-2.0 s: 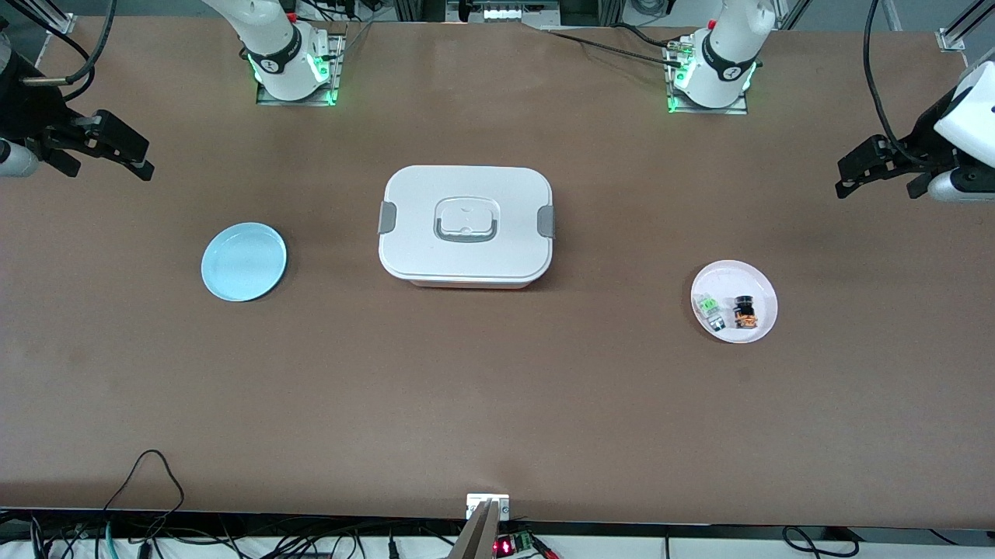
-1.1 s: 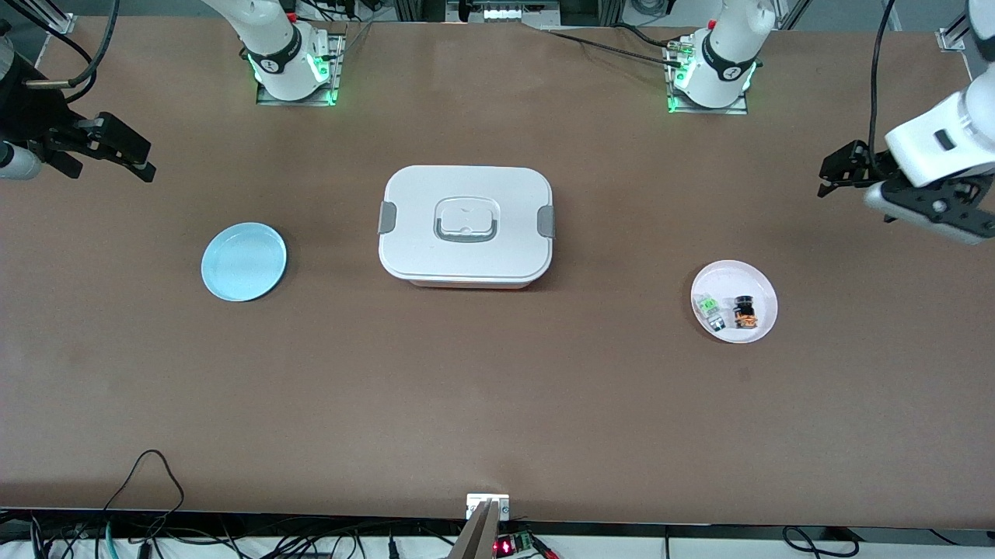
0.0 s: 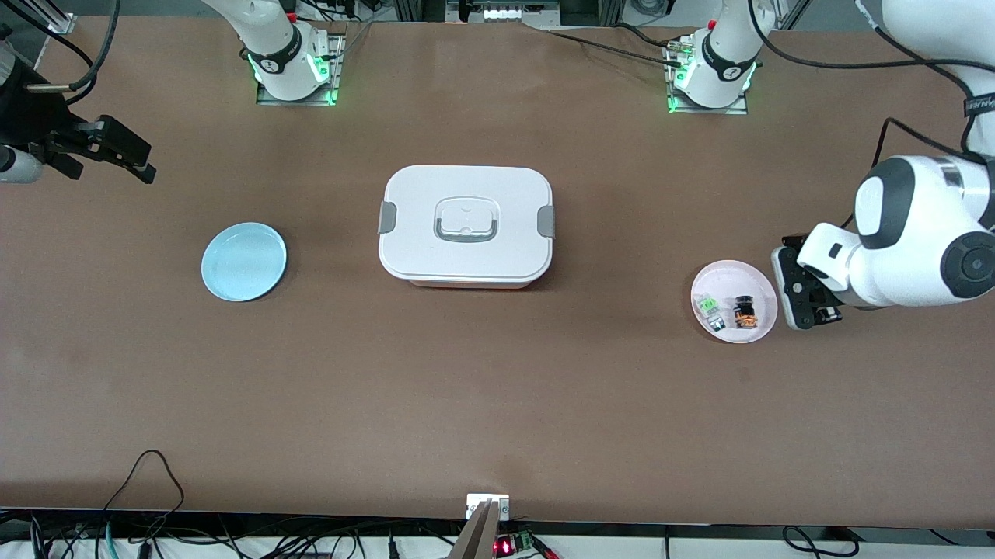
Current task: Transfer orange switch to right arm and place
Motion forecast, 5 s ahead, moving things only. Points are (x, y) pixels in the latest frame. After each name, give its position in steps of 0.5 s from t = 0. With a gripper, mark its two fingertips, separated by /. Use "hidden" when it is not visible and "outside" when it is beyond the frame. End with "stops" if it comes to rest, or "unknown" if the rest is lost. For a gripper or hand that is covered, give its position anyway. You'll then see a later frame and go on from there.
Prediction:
orange and black switch: (745, 312) (745, 312) (745, 312) (745, 312) (745, 312) (745, 312) (745, 312) (723, 312) (684, 312) (628, 297) (528, 243)
robot's left gripper: (777, 258)/(789, 305) (771, 287)/(775, 331) (750, 294)/(754, 335) (749, 296)/(753, 335) (743, 297)/(748, 336) (739, 300)/(742, 335) (738, 304)/(741, 333) (724, 307)/(725, 337) (685, 303)/(688, 339) (604, 269)/(609, 313) (518, 213)/(523, 265)
robot's right gripper: (82, 173)/(148, 177) (89, 178)/(155, 183) (101, 179)/(167, 182) (96, 179)/(161, 182) (96, 179)/(161, 182) (94, 178)/(160, 181) (93, 177)/(159, 181) (93, 177)/(159, 181) (93, 177)/(159, 181) (95, 160)/(160, 164) (172, 140)/(200, 126)

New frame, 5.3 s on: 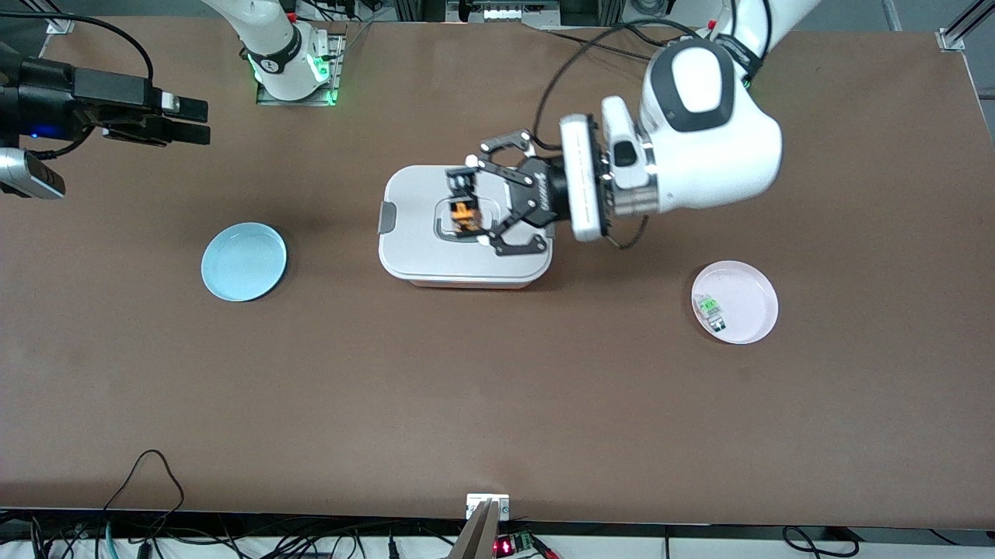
orange and black switch: (462, 206) (381, 145) (330, 121) (309, 126) (309, 126) (309, 126) (306, 132) (296, 152) (259, 185) (210, 239) (218, 263)
robot's left gripper: (442, 176)/(450, 231) (358, 112)/(372, 169) (306, 86)/(325, 145) (286, 97)/(307, 155) (286, 97)/(306, 155) (286, 97)/(307, 156) (287, 86)/(315, 162) (355, 164)/(392, 242) (443, 228)/(486, 309) (561, 264)/(590, 345) (686, 210)/(712, 283)
robot's right gripper: (212, 136)/(211, 115) (248, 162)/(221, 147) (316, 159)/(296, 161) (315, 125)/(296, 144) (327, 118)/(310, 139) (330, 121)/(321, 132) (330, 122)/(321, 133) (320, 136)/(316, 141) (263, 187)/(277, 174) (201, 248)/(213, 227) (209, 278)/(216, 258)

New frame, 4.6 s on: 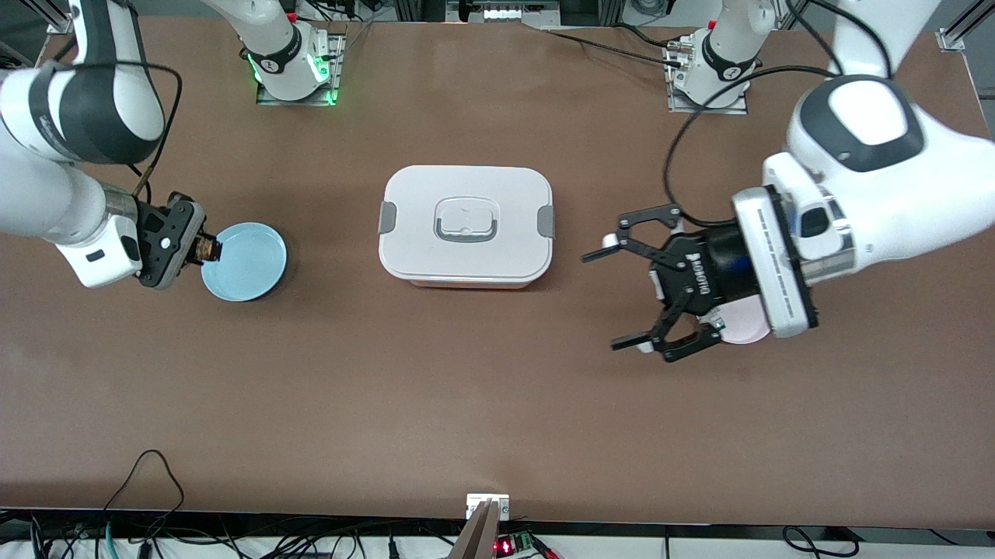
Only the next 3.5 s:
orange and black switch: (204, 248) (221, 266) (236, 268) stops
robot's left gripper: (582, 262)/(609, 342) (704, 204)/(731, 273) (797, 187)/(839, 239) (890, 210)/(954, 251) (899, 206)/(971, 240) (869, 204)/(937, 209) (860, 202)/(927, 205) (862, 202)/(929, 205)
robot's right gripper: (197, 258)/(208, 237) (214, 279)/(221, 259) (236, 277)/(242, 259) (240, 278)/(245, 261) (235, 286)/(245, 259) (215, 276)/(243, 242) (169, 243)/(215, 228) (120, 222)/(177, 213)

